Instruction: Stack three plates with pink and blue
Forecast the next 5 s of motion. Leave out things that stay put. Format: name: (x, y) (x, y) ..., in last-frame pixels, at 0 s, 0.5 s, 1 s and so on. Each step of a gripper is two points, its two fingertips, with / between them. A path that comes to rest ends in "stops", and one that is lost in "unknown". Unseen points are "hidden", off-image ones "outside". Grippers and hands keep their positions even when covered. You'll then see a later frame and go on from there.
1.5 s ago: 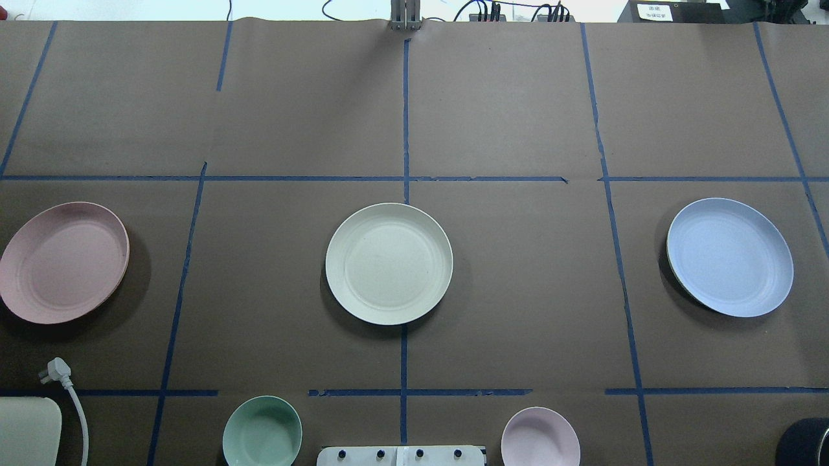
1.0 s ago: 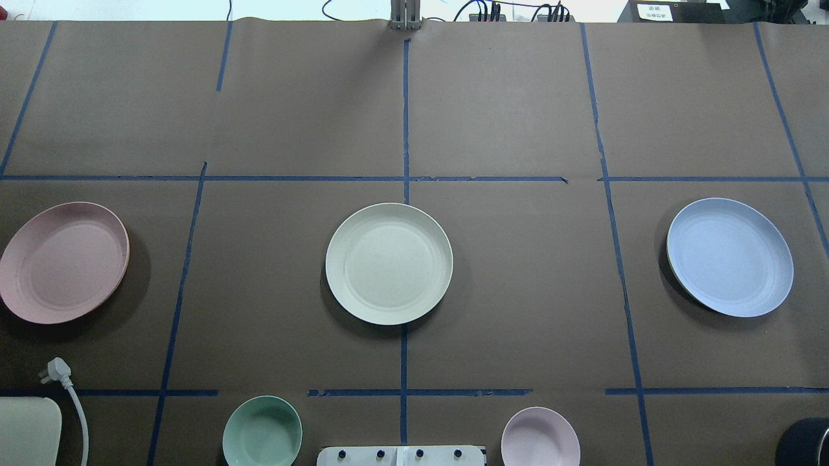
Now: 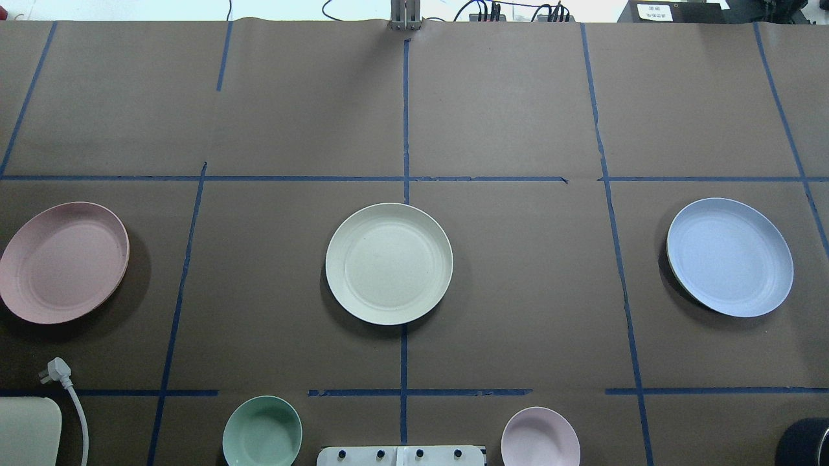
pink plate: (64, 263) (64, 263) (64, 263) (64, 263) (64, 263) (68, 262) (60, 238) (80, 201) (186, 168) (331, 202) (388, 249)
robot's left gripper: outside outside outside outside/(23, 242) outside/(32, 257) (7, 265)/(24, 263) outside outside (123, 188)/(125, 187) (271, 233)/(273, 231) (332, 281)/(334, 279)
robot's right gripper: outside outside outside outside outside outside outside outside outside outside (818, 195)/outside

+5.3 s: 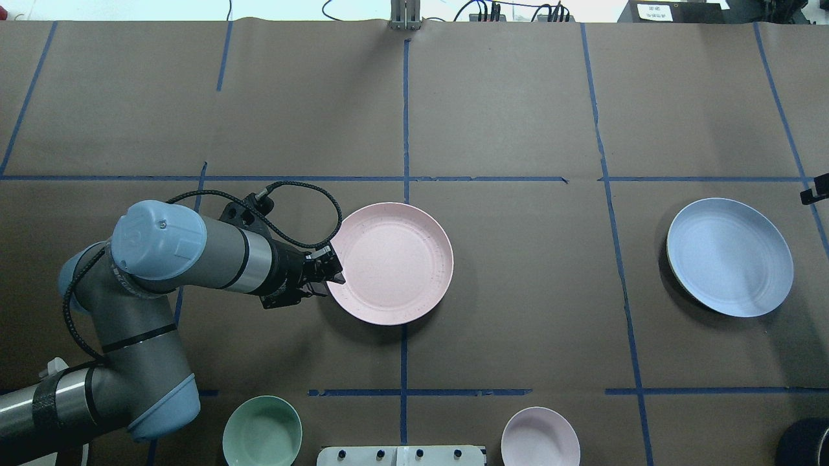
blue plate: (729, 258) (729, 258) (729, 258) (729, 258) (729, 258) (730, 259) (730, 259) (719, 242) (676, 193) (594, 167) (495, 160)
robot's left gripper: (330, 287)/(337, 281) (302, 285)/(342, 254) (290, 279)/(333, 246) (275, 262)/(320, 231) (272, 259)/(317, 229) (272, 258)/(317, 228) (271, 257)/(317, 227) (266, 248)/(311, 217) (225, 228)/(277, 209) (142, 196)/(197, 192) (45, 177)/(99, 180)
robot's right gripper: (804, 199)/outside (792, 217)/outside (769, 249)/(811, 251) (760, 258)/(802, 260) (763, 260)/(799, 261) (775, 264)/(790, 265) (779, 258)/(783, 258) (778, 239)/(781, 239) (738, 194)/(740, 195) (667, 158)/(669, 159) (554, 171)/(556, 172)

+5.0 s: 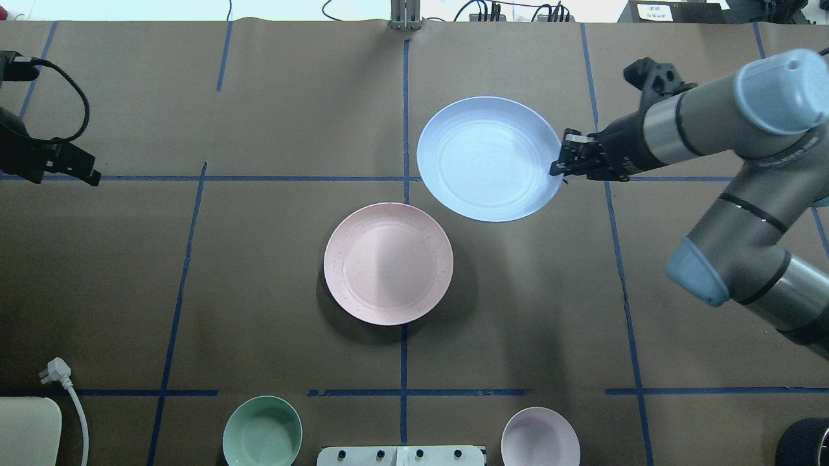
blue plate: (491, 159) (413, 213) (396, 244) (392, 253) (389, 261) stops
robot's left gripper: (41, 176)/(94, 179) outside/(45, 172) outside/(19, 176) outside outside outside outside outside stops
robot's right gripper: (548, 172)/(551, 174) (473, 226)/(475, 227) (459, 250)/(461, 251) (450, 258)/(453, 259) (440, 254)/(464, 260) (482, 220)/(533, 230) (610, 170)/(663, 169) (766, 161)/(813, 154) outside outside outside

